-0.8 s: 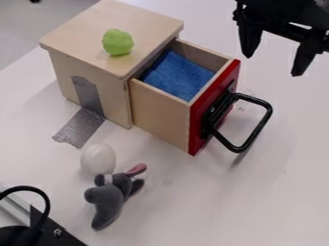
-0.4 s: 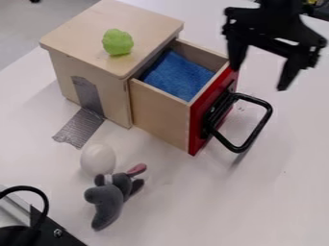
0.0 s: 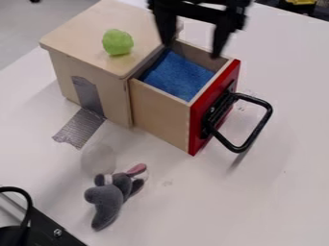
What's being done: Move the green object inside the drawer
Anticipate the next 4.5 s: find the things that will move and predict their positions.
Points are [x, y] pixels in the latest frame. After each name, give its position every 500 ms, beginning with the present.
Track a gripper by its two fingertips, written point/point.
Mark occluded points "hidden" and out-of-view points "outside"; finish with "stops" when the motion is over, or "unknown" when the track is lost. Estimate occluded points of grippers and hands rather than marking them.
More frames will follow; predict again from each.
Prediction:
green toy broccoli: [118, 42] [118, 42] [118, 42] [118, 42] [120, 43] [128, 45] [161, 53] [195, 61] [188, 71] [172, 82]
black robot gripper: [167, 45]/[214, 58] [102, 35]/[149, 41] [90, 30]/[134, 34] [91, 32]/[131, 36] [101, 39]/[136, 43] [115, 46]/[147, 52] [149, 53]/[180, 61] [182, 61]/[213, 70] [184, 64]/[219, 73] [179, 65]/[218, 76]

